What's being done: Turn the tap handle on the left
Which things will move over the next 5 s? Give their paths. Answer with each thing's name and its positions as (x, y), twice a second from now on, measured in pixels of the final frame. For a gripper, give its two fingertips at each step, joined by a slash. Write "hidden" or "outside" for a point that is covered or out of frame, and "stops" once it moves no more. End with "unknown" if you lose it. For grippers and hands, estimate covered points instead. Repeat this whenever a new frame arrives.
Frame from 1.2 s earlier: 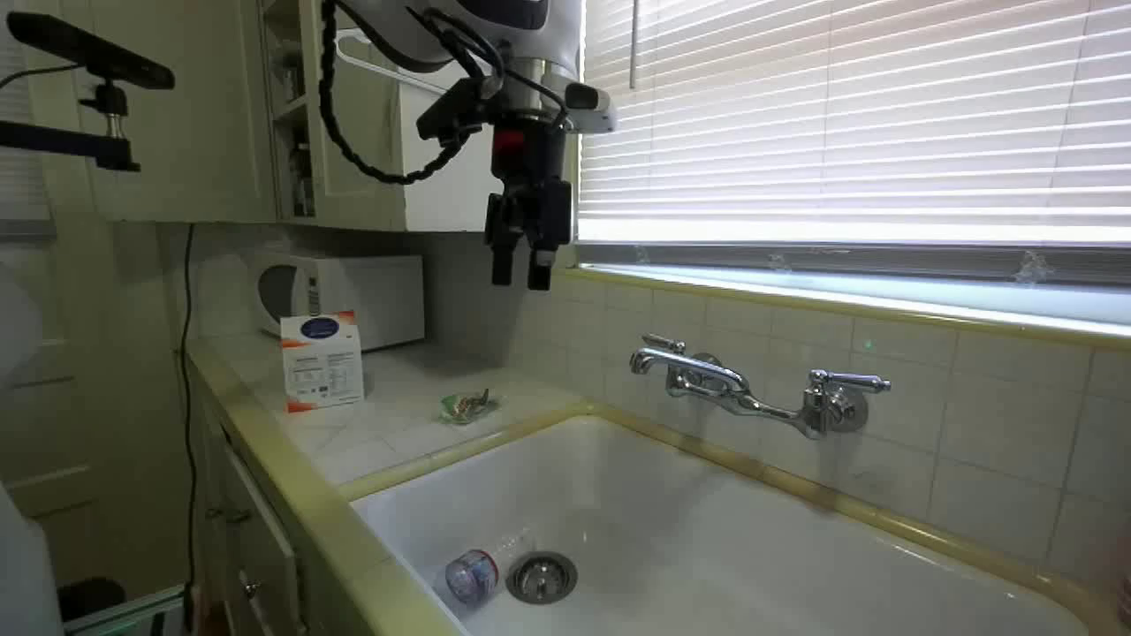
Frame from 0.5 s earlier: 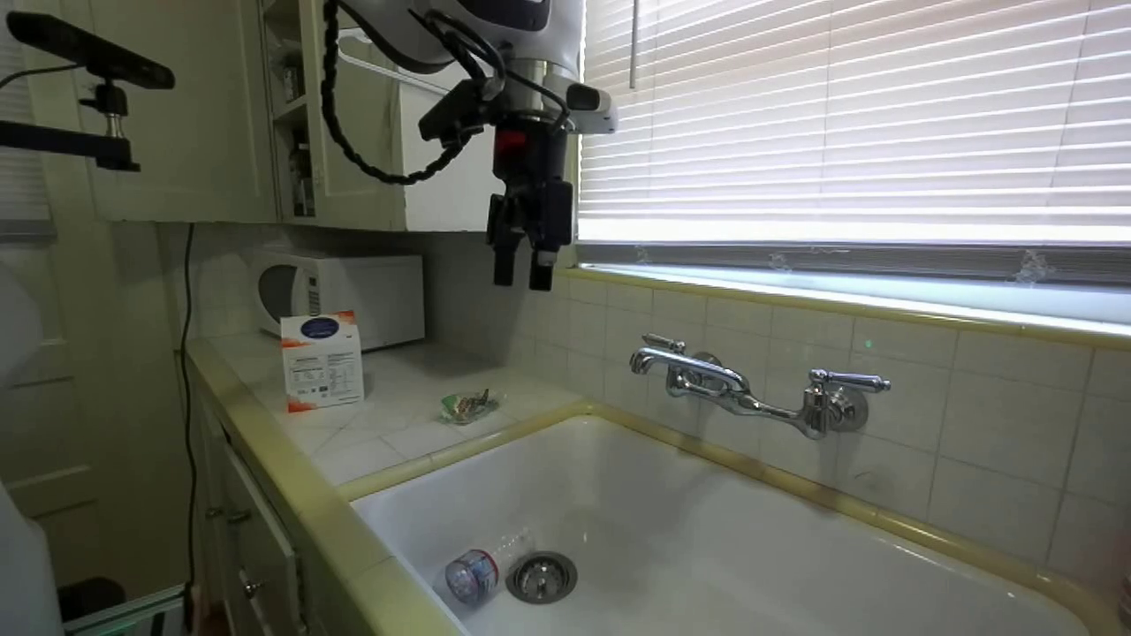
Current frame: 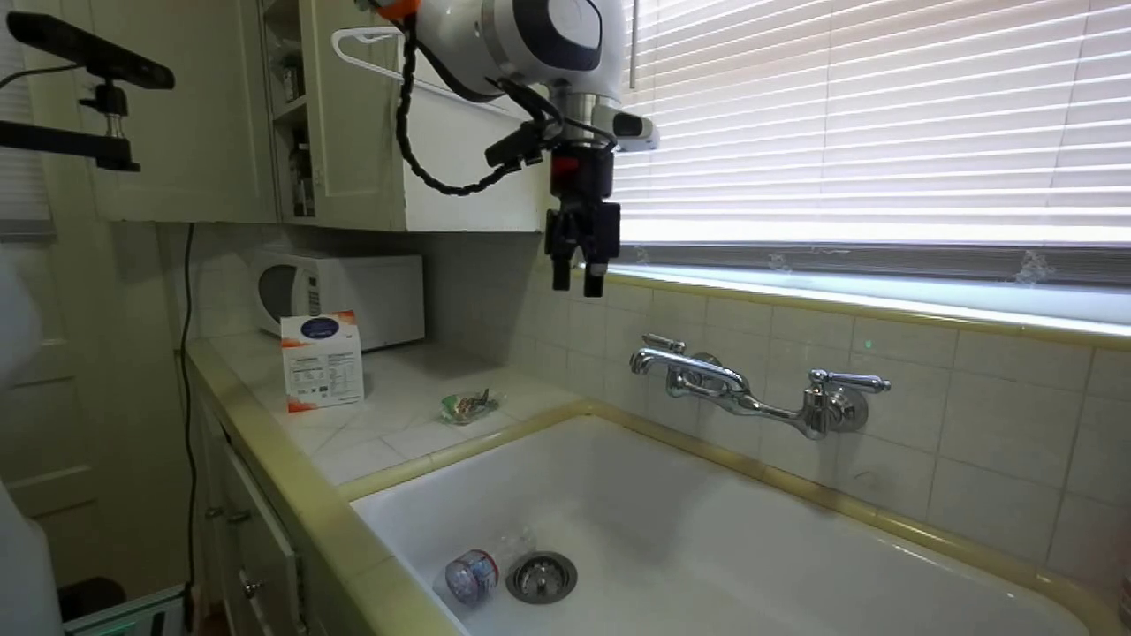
gripper: (593, 296)/(562, 291) (641, 300)/(625, 298) (643, 307)/(642, 307) (647, 302)/(646, 302) (653, 312)/(653, 312) (654, 323)/(654, 323) (653, 332)/(652, 332) (655, 326)/(654, 326) (664, 330)/(663, 330) (662, 336)/(662, 336) (651, 334)/(650, 334)

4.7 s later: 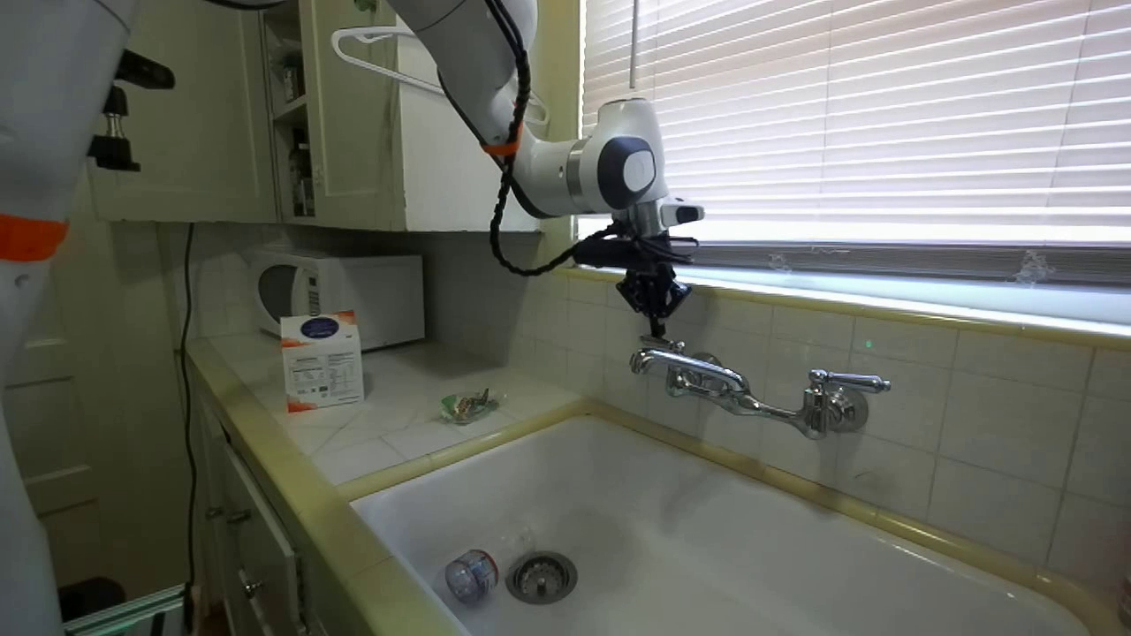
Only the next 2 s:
gripper: (659, 335)/(659, 335) (644, 336)/(644, 336) (637, 337)/(636, 337) (632, 292)/(618, 289) (656, 255)/(612, 251)

